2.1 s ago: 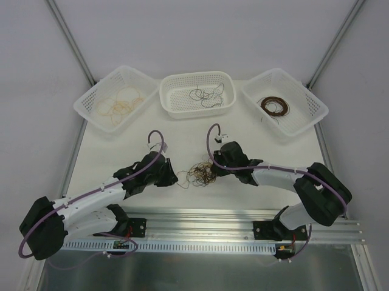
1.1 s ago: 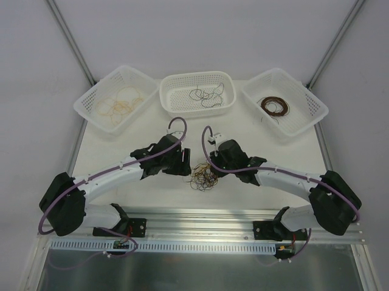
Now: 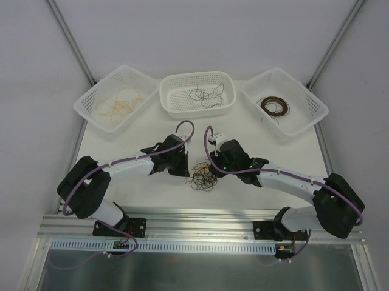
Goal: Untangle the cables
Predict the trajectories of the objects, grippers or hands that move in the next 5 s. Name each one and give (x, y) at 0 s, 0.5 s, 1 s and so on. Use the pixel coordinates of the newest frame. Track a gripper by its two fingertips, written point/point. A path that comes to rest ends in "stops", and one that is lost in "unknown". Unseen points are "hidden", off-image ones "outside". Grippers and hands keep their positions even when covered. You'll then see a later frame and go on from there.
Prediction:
thin yellow cable: (202, 173) (192, 158) (128, 134) (116, 119) (125, 108) (124, 102) (120, 102) (116, 102) stops
thin yellow cable: (205, 175) (216, 170) (234, 169) (239, 169) (238, 170) (237, 172) (237, 172) (238, 172) (238, 172) (237, 172) (223, 166)
long thin dark cable: (203, 178) (212, 172) (231, 169) (236, 169) (233, 171) (232, 172) (233, 172) (233, 172) (233, 172) (233, 172) (219, 168)
thin dark cable: (204, 178) (213, 172) (231, 169) (236, 170) (234, 172) (232, 173) (233, 172) (233, 172) (233, 172) (233, 172) (219, 169)
thin dark cable: (205, 178) (214, 172) (232, 170) (238, 170) (235, 172) (233, 173) (233, 172) (234, 172) (234, 172) (234, 172) (218, 169)
robot's left gripper: (189, 175)/(189, 175) (164, 152)/(164, 152) (111, 130)/(111, 130) (81, 107)/(82, 107) (107, 82)/(107, 82) (96, 58)/(97, 57) (102, 101)/(121, 91) (132, 128)/(152, 121) (152, 163)/(171, 160) (164, 168)/(182, 167) (188, 162)/(206, 164)
robot's right gripper: (210, 169)/(210, 169) (223, 167)/(224, 167) (246, 163)/(246, 163) (250, 166)/(251, 166) (238, 168)/(249, 170) (232, 166)/(250, 166) (235, 167)/(253, 166) (242, 162)/(255, 163) (243, 155)/(250, 156) (239, 156)/(239, 156) (225, 146)/(225, 146)

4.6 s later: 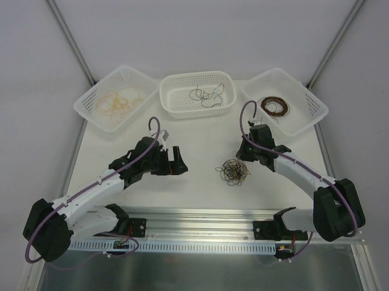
thin yellow cable: (237, 172) (218, 164) (215, 165) (215, 155) (234, 138) (264, 153) (236, 172) (219, 168) (212, 174) (217, 175) (221, 176)
long thin dark cable: (233, 172) (214, 167) (210, 170) (203, 160) (183, 149) (174, 149) stops
thin dark cable: (233, 172) (214, 167) (210, 170) (201, 161) (179, 151) (171, 151) stops
thin dark cable: (234, 172) (213, 168) (209, 170) (198, 162) (176, 152) (168, 152) stops
robot's left gripper: (169, 169)/(187, 168) (194, 159)/(211, 163) (205, 158)/(221, 166) (198, 163)/(210, 165) (176, 155)/(184, 153) (165, 155)/(177, 150) (172, 153)/(190, 155) (195, 156)/(210, 171) (209, 153)/(220, 165) (214, 154)/(215, 155) (207, 149)/(221, 165)
robot's right gripper: (237, 155)/(237, 155) (222, 147)/(222, 147) (216, 147)/(216, 147) (224, 139)/(224, 139) (263, 125)/(263, 125) (273, 126)/(273, 126) (235, 145)/(235, 145) (222, 146)/(222, 146) (214, 149)/(214, 149) (218, 150)/(218, 150) (222, 148)/(222, 148)

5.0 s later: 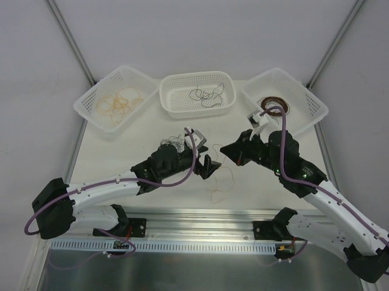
thin yellow cable: (221, 176) (218, 171) (216, 170) (213, 156) (199, 129) (144, 82) (125, 96) stops
long thin dark cable: (173, 150) (173, 150) (173, 150) (173, 150) (173, 150) (173, 150) (173, 150) (173, 150) (173, 150) (175, 152) (183, 168)
thin dark cable: (171, 152) (171, 152) (171, 152) (171, 152) (171, 152) (171, 152) (171, 152) (171, 152) (171, 152) (172, 155) (177, 171)
thin dark cable: (168, 154) (168, 154) (168, 154) (168, 154) (168, 154) (168, 154) (168, 154) (168, 154) (168, 154) (169, 156) (174, 171)
robot's left gripper: (209, 148)/(221, 163) (204, 154)/(215, 174) (215, 146)/(227, 164) (222, 148)/(223, 149) (205, 107)/(205, 107) (133, 51)/(134, 51) (107, 75)/(123, 75) (113, 98)/(132, 92) (152, 141)/(170, 135) (166, 154)/(177, 151) (177, 170)/(183, 169)
robot's right gripper: (221, 148)/(221, 148) (224, 149)/(224, 149) (221, 148)/(221, 148) (223, 151)/(227, 149) (238, 155)/(258, 146) (238, 160)/(258, 151) (237, 165)/(256, 156) (230, 168)/(249, 159) (222, 172)/(239, 163) (217, 173)/(235, 165) (208, 170)/(222, 165)

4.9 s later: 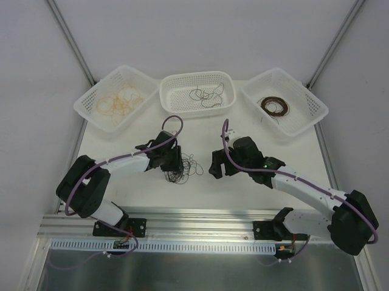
long thin dark cable: (183, 168) (182, 170) (183, 171) (184, 170) (187, 160) (209, 143) (215, 140) (221, 137) (239, 135) (253, 138) (228, 153)
thin dark cable: (177, 171) (176, 173) (176, 175) (175, 175) (169, 173) (163, 170) (156, 167) (149, 164) (144, 160) (149, 157) (152, 159)
thin dark cable: (174, 170) (173, 173) (173, 174) (170, 174) (163, 172) (157, 170) (150, 168) (144, 166) (138, 162) (142, 158) (146, 158)
robot's left gripper: (177, 169)/(183, 168) (178, 170)/(184, 170) (179, 172)/(184, 172) (173, 171)/(179, 171) (164, 169)/(170, 169) (158, 168)/(164, 167) (148, 167)/(157, 165) (142, 167)/(153, 164) (133, 164)/(144, 159) (123, 162)/(136, 154) (128, 160)/(142, 152)
robot's right gripper: (210, 171)/(224, 165) (199, 170)/(207, 167) (190, 168)/(194, 166) (201, 162)/(201, 162) (240, 134)/(240, 134) (282, 114)/(282, 114) (303, 108)/(303, 108) (305, 106)/(305, 106) (341, 111)/(341, 111) (366, 119)/(366, 119) (290, 120)/(290, 120)

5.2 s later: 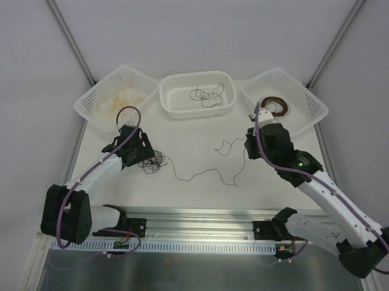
long thin dark cable: (196, 167) (195, 176) (192, 177) (190, 178) (187, 177) (192, 167) (216, 149) (228, 137) (222, 152) (215, 166) (213, 170)
thin dark cable: (153, 162) (154, 168) (155, 169) (156, 168) (154, 166) (152, 162) (148, 161) (140, 157) (147, 161) (154, 165) (156, 166)
thin dark cable: (147, 161) (149, 165) (150, 166) (150, 166) (150, 164) (148, 160) (143, 159) (135, 156) (140, 159) (145, 161) (146, 162)
robot's left gripper: (138, 160)/(152, 154) (145, 167)/(159, 162) (146, 166)/(160, 162) (147, 167)/(161, 163) (147, 166)/(161, 162) (146, 164)/(160, 160) (139, 163)/(153, 158) (126, 159)/(139, 152) (127, 160)/(140, 154) (139, 166)/(152, 162) (141, 167)/(154, 163)
robot's right gripper: (246, 142)/(247, 142) (205, 162)/(216, 156) (177, 169)/(182, 163) (173, 167)/(174, 165) (176, 155)/(176, 155) (206, 133)/(206, 133) (248, 101)/(248, 101) (283, 80)/(283, 80) (253, 104)/(254, 103) (206, 156)/(218, 144) (182, 168)/(189, 155)

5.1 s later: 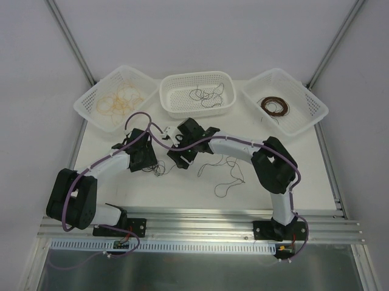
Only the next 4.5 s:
long thin dark cable: (213, 170) (215, 170) (223, 158) (242, 162) (228, 164) (226, 165) (227, 165) (231, 164) (238, 160) (237, 169)
thin dark cable: (156, 166) (157, 165) (178, 152) (248, 148) (203, 156) (187, 160) (188, 154) (183, 140) (166, 140) (162, 145)
thin dark cable: (146, 162) (146, 162) (145, 159) (137, 157) (139, 158) (136, 153) (134, 151) (134, 151) (134, 151) (137, 154)
robot's left gripper: (141, 168)/(154, 163) (140, 168)/(153, 164) (140, 164)/(153, 160) (132, 163)/(140, 159) (141, 155)/(159, 150) (169, 150)/(185, 155) (185, 144)/(194, 148) (183, 145)/(185, 146) (155, 154)/(156, 154) (159, 157)/(160, 157)
robot's right gripper: (179, 167)/(185, 154) (189, 171)/(189, 171) (221, 124)/(221, 124) (236, 110)/(236, 110) (214, 128)/(214, 128) (202, 134)/(202, 134) (196, 139)/(196, 139) (215, 122)/(215, 122) (245, 108)/(245, 108) (232, 142)/(232, 142)

